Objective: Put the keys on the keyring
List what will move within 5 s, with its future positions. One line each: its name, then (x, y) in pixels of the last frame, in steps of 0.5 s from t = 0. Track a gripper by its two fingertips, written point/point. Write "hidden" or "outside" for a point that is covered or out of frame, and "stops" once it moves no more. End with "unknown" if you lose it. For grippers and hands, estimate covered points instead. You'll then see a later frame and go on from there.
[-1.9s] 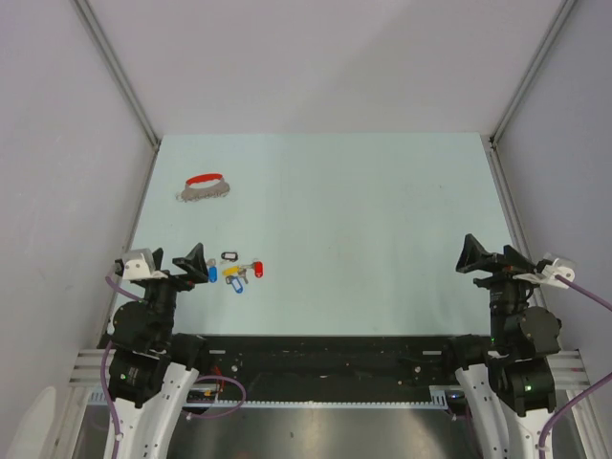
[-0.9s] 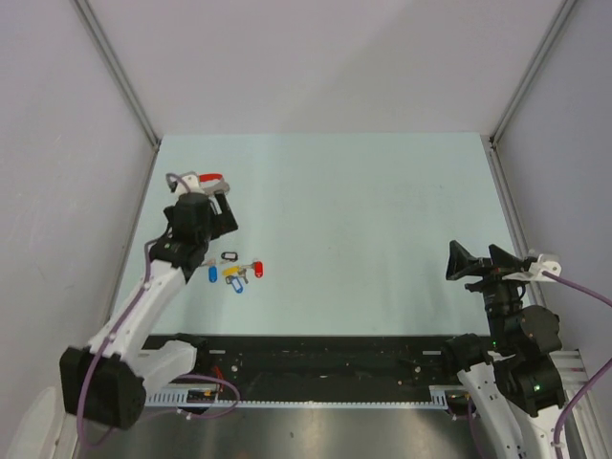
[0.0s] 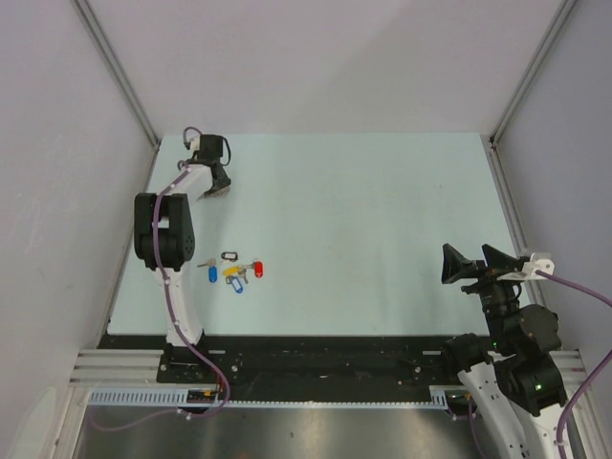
metal keyring holder with red handle: (205, 187) (208, 187) (224, 191) (310, 231) (351, 255) (356, 258) (359, 251) (354, 248) stops
robot's left gripper: (211, 190)/(219, 186) (220, 189)/(224, 188) (239, 194)/(239, 194) (317, 230)/(317, 230) (355, 280)/(355, 280) (343, 260)/(344, 260) (339, 246)/(352, 253) (302, 257)/(327, 265) (295, 268)/(319, 276) (303, 267)/(326, 276) (304, 266)/(327, 275)
robot's right gripper: (446, 243)/(483, 244) (450, 242)/(487, 244) (446, 242)/(483, 242) (412, 241)/(442, 242) (404, 243)/(433, 251) (399, 238)/(426, 247) (377, 260)/(403, 261) (363, 268)/(380, 269) (359, 264)/(369, 268) (358, 263)/(365, 266) (360, 266)/(364, 268)

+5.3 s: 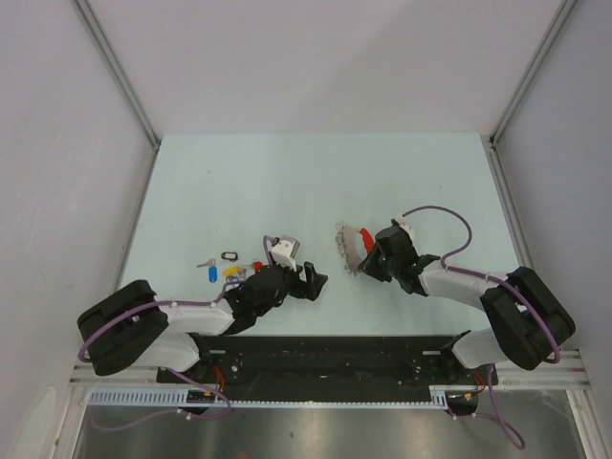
metal keyring holder with red handle: (354, 248) (354, 248) (354, 248) (354, 244) (355, 233) (345, 206) (343, 254) (340, 257) (336, 262) (333, 271) (334, 270)
robot's left gripper: (304, 267)/(326, 275) (304, 266)/(327, 275) (304, 267)/(327, 276) (301, 264)/(323, 273) (288, 238)/(314, 247) (280, 228)/(308, 241) (284, 219)/(309, 236) (307, 233)/(322, 257) (319, 237)/(326, 259) (333, 246)/(335, 256) (334, 252)/(335, 258)
robot's right gripper: (360, 267)/(363, 268) (360, 268)/(362, 269) (360, 271)/(362, 272) (365, 266)/(365, 266) (364, 229)/(364, 229) (350, 193)/(350, 193) (340, 226)/(340, 226) (335, 240)/(335, 240) (335, 245)/(335, 245) (335, 249)/(335, 249) (334, 250)/(334, 250)

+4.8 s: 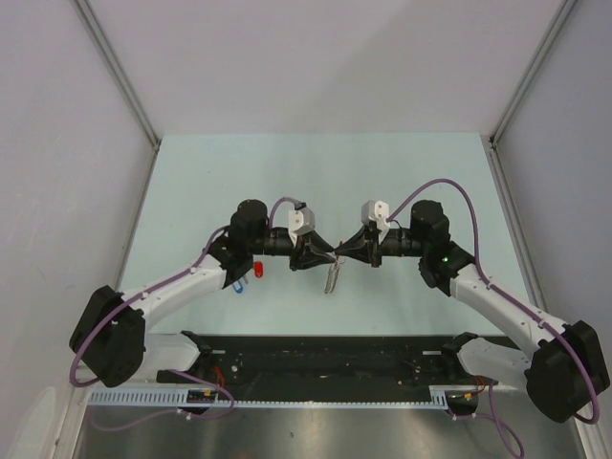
metal keyring holder with red handle: (334, 271) (334, 268) (333, 270) (333, 262) (331, 258) (330, 257) (331, 256) (323, 248) (328, 256) stops
robot's left gripper: (334, 251)/(335, 259) (335, 253)/(336, 256) (335, 255)/(335, 255) (331, 250)/(331, 250) (329, 245)/(329, 245) (328, 244)/(328, 244) (326, 239)/(326, 239) (323, 235)/(323, 235) (323, 236)/(323, 236) (326, 237)/(326, 237) (328, 238)/(328, 238)
robot's right gripper: (335, 250)/(335, 250) (334, 251)/(334, 251) (334, 253)/(335, 244) (341, 237)/(353, 215) (337, 241)/(344, 233) (333, 247)/(336, 243) (337, 244)/(337, 244) (333, 260)/(335, 255) (340, 253)/(345, 243) (334, 243)/(337, 232) (332, 239)/(333, 232)

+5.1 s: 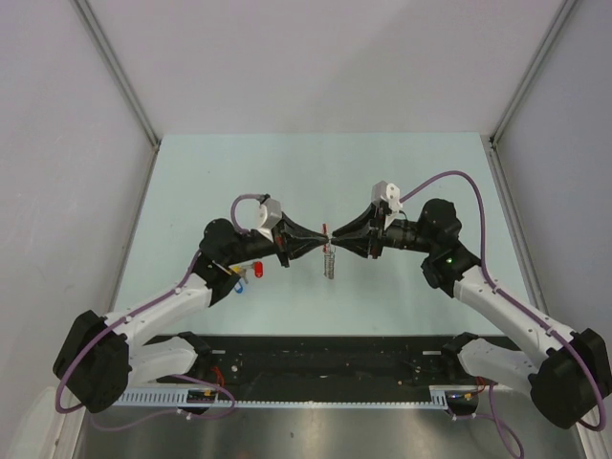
metal keyring holder with red handle: (328, 252) (330, 254) (329, 257) (329, 270) (336, 279) (341, 281) stops
key with red tag: (254, 269) (254, 269) (254, 269) (254, 269) hidden hidden hidden hidden hidden (286, 286) (286, 286)
robot's left gripper: (327, 238)/(327, 238) (328, 239)/(328, 239) (329, 241)/(329, 241) (304, 225)/(317, 247) (268, 246)/(293, 260) (256, 266)/(280, 269) (253, 273)/(267, 274) (255, 269)/(266, 269) (276, 278)/(281, 279) (279, 276)/(296, 280) (288, 273)/(297, 275)
robot's right gripper: (331, 239)/(333, 233) (331, 239)/(332, 235) (330, 238)/(330, 238) (334, 251)/(334, 251) (342, 264)/(342, 264) (346, 267)/(346, 267) stops

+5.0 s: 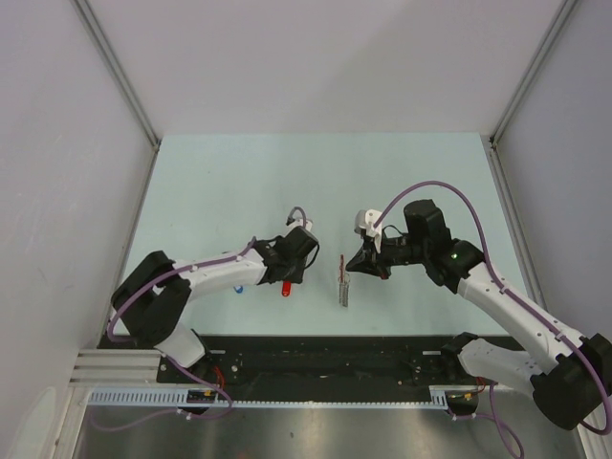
key with red tag: (286, 286) (286, 286) (286, 286) (286, 286) (285, 287) (284, 288) hidden hidden (275, 293) stops
robot's left gripper: (288, 271)/(297, 274) (293, 275)/(298, 277) (289, 276)/(292, 277) (290, 278)/(293, 279) (291, 278)/(292, 279) (292, 271)/(292, 271) (298, 259)/(298, 259) (278, 280)/(278, 280) (291, 271)/(296, 275) (275, 259)/(295, 269) (265, 266)/(283, 270)

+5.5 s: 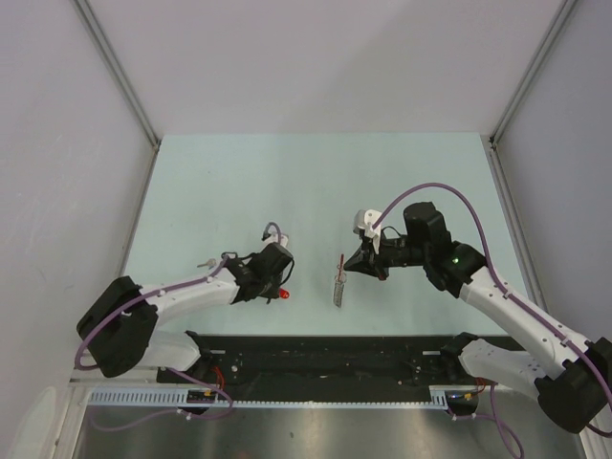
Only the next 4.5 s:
key with red tag: (277, 294) (277, 294) (277, 294) hidden hidden (281, 280) (308, 273) (310, 273) hidden (310, 273)
robot's left gripper: (266, 286)/(275, 287) (273, 287)/(277, 288) (276, 286)/(276, 286) (295, 266)/(295, 266) (289, 276)/(289, 276) (283, 277)/(283, 277) (324, 262)/(326, 265) (305, 228)/(326, 245) (305, 236)/(325, 263) (317, 241)/(329, 273)

